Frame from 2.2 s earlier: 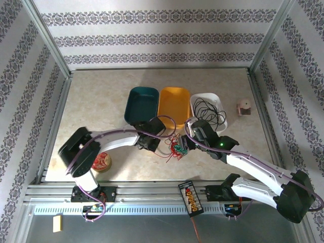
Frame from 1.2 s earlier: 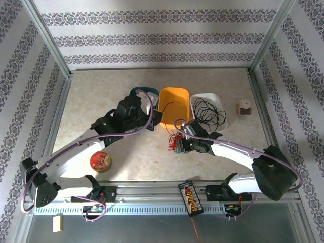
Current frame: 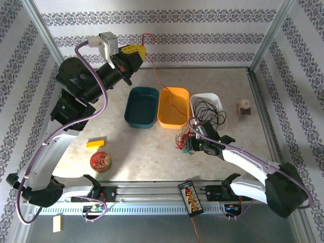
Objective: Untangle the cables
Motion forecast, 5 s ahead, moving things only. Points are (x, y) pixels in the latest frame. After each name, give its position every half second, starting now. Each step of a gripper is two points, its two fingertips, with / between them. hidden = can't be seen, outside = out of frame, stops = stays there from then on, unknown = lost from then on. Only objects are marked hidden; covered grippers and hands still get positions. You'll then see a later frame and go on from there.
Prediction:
red cable: (163, 84) (156, 65) (166, 72) (170, 85) (174, 98) (177, 104) (175, 105) stops
robot's left gripper: (143, 48)/(143, 48) (140, 30)/(140, 30) (153, 28)/(153, 28) (167, 41)/(167, 41) (165, 91)/(165, 91) (168, 97)/(168, 97) (165, 93)/(176, 95) (168, 119)/(178, 127) (170, 137)/(177, 147) (173, 140)/(177, 146) (175, 144)/(175, 144)
robot's right gripper: (188, 143)/(196, 142) (189, 141)/(198, 141) (186, 140)/(195, 140) (189, 137)/(198, 136) (191, 137)/(200, 137) (191, 137)/(200, 137) (189, 137)/(199, 136) (187, 140)/(196, 139) (189, 137)/(198, 138) (189, 138)/(198, 138) (184, 142)/(193, 141)

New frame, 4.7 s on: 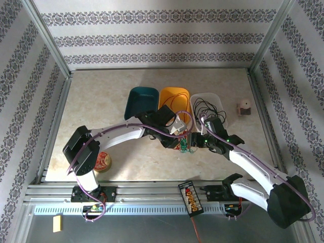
red cable: (181, 140) (181, 140) (180, 140) (180, 140) (182, 143) (180, 142) (181, 142) (191, 133) (191, 127) (188, 121) (184, 123)
red cable: (181, 140) (180, 140) (180, 140) (179, 139) (181, 151) (175, 152) (175, 152) (184, 139) (184, 132) (182, 127) (177, 129)
red cable: (181, 140) (181, 141) (181, 141) (181, 142) (183, 143) (181, 143) (182, 143) (191, 134) (191, 127) (189, 123) (185, 124)
green cable: (184, 145) (185, 145) (186, 146) (186, 146) (189, 148) (185, 146) (185, 146) (194, 137) (195, 132) (193, 128) (189, 129)
robot's left gripper: (174, 142)/(176, 144) (174, 144)/(174, 144) (175, 125)/(175, 125) (163, 88)/(163, 88) (154, 64)/(154, 65) (176, 130)/(181, 135) (175, 139)/(179, 144) (174, 146)/(176, 149) (173, 147)/(175, 150) (171, 147)/(173, 151) (171, 119)/(178, 130)
robot's right gripper: (188, 139)/(197, 139) (181, 142)/(189, 141) (185, 141)/(186, 141) (187, 142)/(187, 142) (189, 144)/(191, 144) (189, 142)/(196, 142) (191, 146)/(191, 146) (196, 131)/(196, 131) (218, 109)/(218, 109) (222, 98)/(222, 98) (192, 120)/(192, 120)

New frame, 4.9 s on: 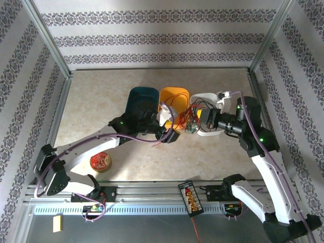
red cable: (186, 117) (177, 143) (180, 142) (183, 140) (180, 139) (177, 138) (175, 138) (175, 139) (176, 139) (188, 127) (223, 113)
red cable: (180, 124) (169, 151) (169, 147) (173, 144) (168, 144) (164, 144) (160, 144) (160, 144) (160, 144) (165, 137) (164, 132)
red cable: (187, 119) (177, 144) (180, 143) (183, 142) (178, 141) (173, 141) (169, 141) (169, 141) (169, 141) (167, 136) (164, 132)
green cable: (191, 125) (179, 146) (183, 144) (185, 143) (181, 143) (177, 143) (174, 143) (174, 143) (174, 143) (173, 136) (171, 133)
robot's left gripper: (172, 123)/(179, 134) (169, 132)/(175, 140) (172, 137)/(177, 142) (175, 141)/(177, 143) (175, 135)/(175, 135) (159, 137)/(159, 137) (153, 136)/(161, 143) (171, 142)/(178, 151) (169, 145)/(174, 151) (167, 143)/(167, 143) (154, 140)/(154, 140)
robot's right gripper: (198, 112)/(198, 112) (179, 133)/(179, 133) (181, 134)/(181, 134) (184, 131)/(184, 131) (202, 124)/(202, 124) (215, 122)/(215, 123) (185, 132)/(191, 133) (186, 135)/(192, 138) (185, 137)/(185, 137) (201, 120)/(201, 120) (244, 110)/(244, 110)

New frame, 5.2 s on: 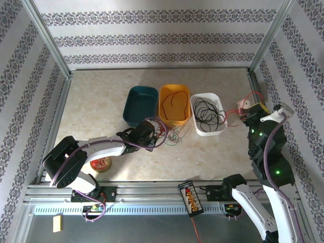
red cable: (242, 108) (216, 106) (191, 104) (176, 102) (177, 100) stops
red cable: (163, 132) (164, 132) (166, 132) (167, 132) (166, 131) (165, 132) (165, 133) (165, 134) (166, 133) (179, 131) (203, 122)
green cable: (171, 135) (171, 134) (171, 133) (170, 133) (169, 133) (168, 134) (168, 134) (167, 135) (168, 134) (174, 134) (178, 134)
robot's left gripper: (153, 140)/(153, 140) (159, 141)/(159, 141) (160, 139)/(160, 139) (160, 138)/(160, 138) (159, 138)/(159, 138) (155, 143)/(155, 143) (153, 149)/(153, 149) (153, 147)/(153, 147) (151, 146)/(151, 146) (148, 143)/(149, 143) (145, 142)/(146, 142)
robot's right gripper: (258, 104)/(258, 104) (218, 79)/(219, 79) (189, 92)/(189, 92) (181, 96)/(188, 98) (186, 103)/(195, 105) (180, 135)/(188, 135) (174, 133)/(181, 133) (173, 133)/(180, 132) (176, 130)/(176, 130) (205, 125)/(205, 125) (224, 125)/(224, 125)

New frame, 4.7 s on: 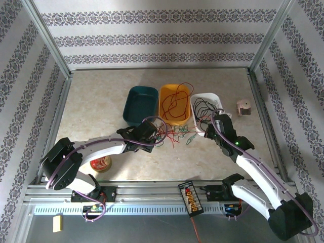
red cable: (187, 130) (213, 116) (239, 102) (226, 100) (200, 102) (175, 104) stops
red cable: (166, 135) (166, 136) (166, 137) (166, 137) (166, 137) (166, 137) (166, 137) (167, 138) (167, 139) (167, 139) (178, 132)
robot's right gripper: (212, 127)/(212, 127) (228, 120)/(228, 120) (261, 99)/(261, 99) (232, 67)/(232, 67) (191, 79)/(192, 79) (180, 99)/(180, 99) (177, 96)/(184, 96) (173, 113)/(181, 111) (163, 146)/(169, 144) (165, 146)/(165, 145) (176, 125)/(176, 125)

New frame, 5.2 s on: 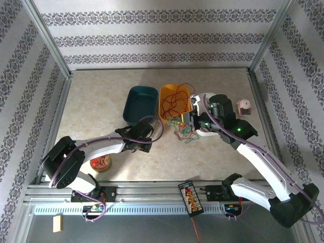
red cable: (183, 128) (180, 128) (178, 126) (180, 113) (180, 105) (176, 116) stops
green cable: (183, 130) (183, 133) (183, 136) (181, 137) stops
robot's left gripper: (146, 144)/(148, 145) (154, 134)/(165, 141) (166, 135)/(172, 139) (161, 137)/(169, 142) (154, 126)/(165, 131) (144, 124)/(157, 126) (144, 123)/(157, 125) (146, 122)/(158, 125) (156, 128)/(166, 132) (161, 134)/(169, 139) (164, 137)/(164, 138)
robot's right gripper: (181, 116)/(181, 116) (178, 122)/(178, 122) (178, 118)/(178, 118) (199, 89)/(200, 89) (191, 74)/(191, 74) (179, 93)/(179, 93) (173, 92)/(173, 92) (172, 97)/(178, 98) (179, 111)/(187, 111) (175, 131)/(181, 131) (178, 123)/(178, 123)

